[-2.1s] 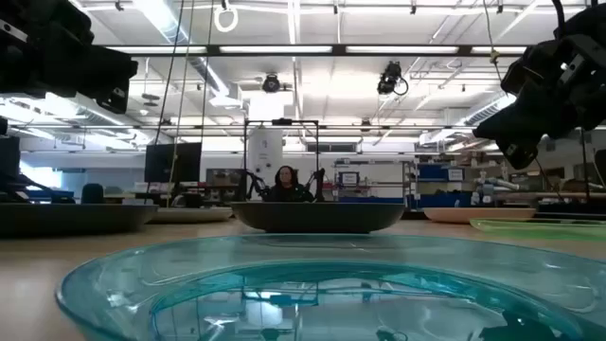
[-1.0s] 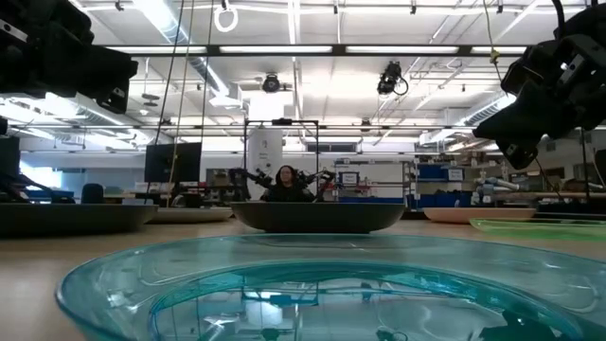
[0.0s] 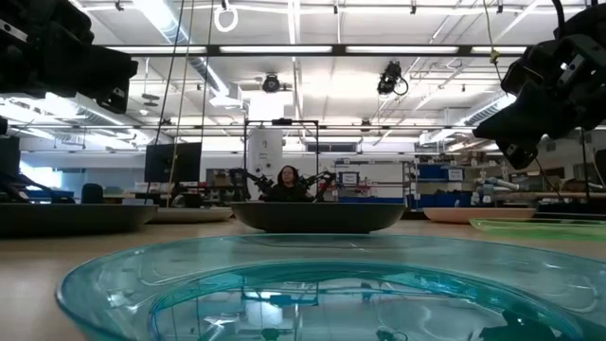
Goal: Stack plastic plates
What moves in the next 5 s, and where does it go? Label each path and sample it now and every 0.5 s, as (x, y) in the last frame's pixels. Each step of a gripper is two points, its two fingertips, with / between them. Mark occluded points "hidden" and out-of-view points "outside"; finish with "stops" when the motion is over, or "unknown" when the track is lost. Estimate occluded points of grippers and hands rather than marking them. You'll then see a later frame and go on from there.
robot's left gripper: (138, 66)/(129, 59) (138, 66)/(129, 59) (154, 77)/(149, 71) (156, 74)/(151, 68) (155, 67)/(151, 55) outside outside outside outside (5, 22)/outside (95, 160)/(102, 165)

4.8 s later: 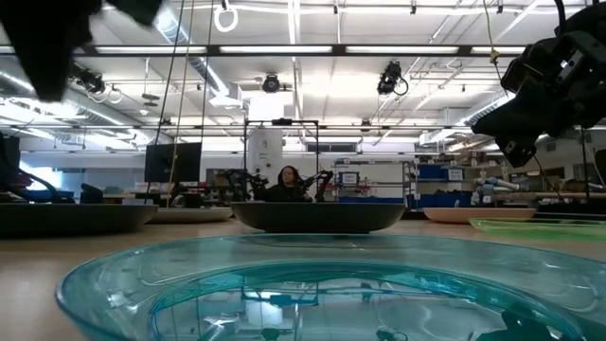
dark green plastic plate: (59, 219) (59, 219) (59, 219) (59, 219) (64, 134) (214, 94) (277, 132) (297, 166) (301, 190) (300, 208) (300, 208)
dark green plastic plate: (318, 217) (318, 217) (318, 217) (318, 217) (318, 217) (318, 217) (318, 217) (307, 217) (298, 217) stops
robot's left gripper: (55, 109)/(52, 105) (104, 181)/(114, 192) (87, 227)/(98, 241) (82, 232)/(84, 236) (74, 114)/(74, 114) (166, 58)/(163, 57) (240, 125)/(237, 126) (269, 176)/(267, 177) (272, 181)/(268, 184) (232, 110)/(222, 110) outside
robot's right gripper: (474, 127)/(472, 130) (474, 127)/(472, 130) (474, 125)/(472, 129) (474, 125)/(472, 129) (473, 123)/(471, 126) (466, 81)/(464, 85) (450, 56)/(450, 59) (415, 23)/(415, 24) (389, 66)/(390, 75) (369, 100)/(370, 106) (355, 167)/(353, 165)

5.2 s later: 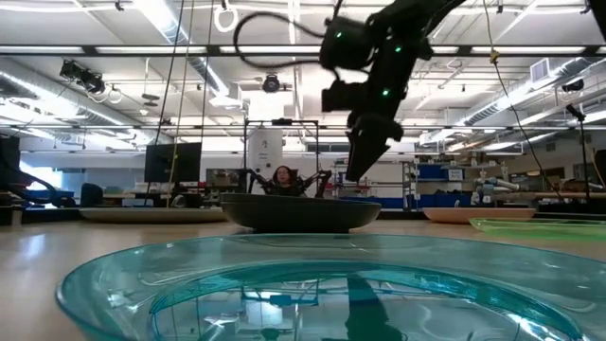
robot's right gripper: (350, 184)/(348, 181) (352, 212)/(346, 207) (350, 210)/(342, 206) (348, 210)/(341, 207) (334, 212)/(327, 209) (334, 211)/(327, 208) (348, 222)/(339, 220) (346, 199)/(338, 198) (353, 225)/(344, 222) (355, 218)/(354, 217) (336, 130)/(335, 130)

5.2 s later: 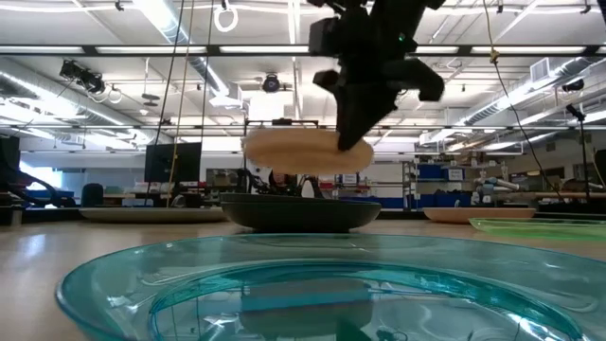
dark green plastic plate: (300, 208) (300, 206) (300, 205) (300, 205) (300, 201) (303, 166) (309, 118) (315, 69) (302, 50) (208, 31) (102, 11)
dark green plastic plate: (301, 217) (301, 217) (301, 217) (301, 217) (301, 217) (305, 181) (310, 128) (316, 74) (302, 55) (208, 34) (102, 12)
peach plastic plate: (308, 152) (303, 190) (300, 198) (300, 199) (297, 194) hidden hidden hidden hidden hidden hidden
robot's left gripper: outside outside outside outside outside outside outside outside (300, 25)/(289, 3) (273, 44)/(268, 39) (161, 16)/(150, 8)
robot's right gripper: (341, 155)/(340, 155) (331, 189)/(329, 188) (336, 163)/(326, 161) (345, 204)/(334, 200) (342, 240)/(330, 230) (345, 179)/(341, 177) (348, 18)/(346, 22) outside outside outside outside

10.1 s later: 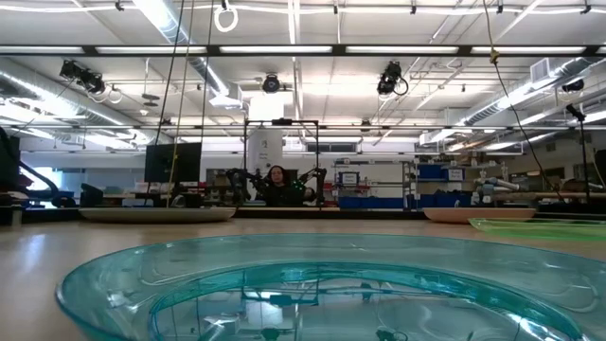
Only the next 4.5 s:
dark green plastic plate: hidden hidden hidden hidden hidden hidden hidden hidden (143, 101) (184, 125)
dark green plastic plate: hidden hidden hidden hidden hidden hidden hidden hidden (144, 107) (184, 129)
small beige plastic plate: hidden hidden hidden hidden hidden hidden hidden hidden (145, 116) (183, 135)
robot's left gripper: outside (105, 48)/(146, 42) outside outside outside outside outside outside (152, 94)/(159, 96) (219, 133)/(222, 135)

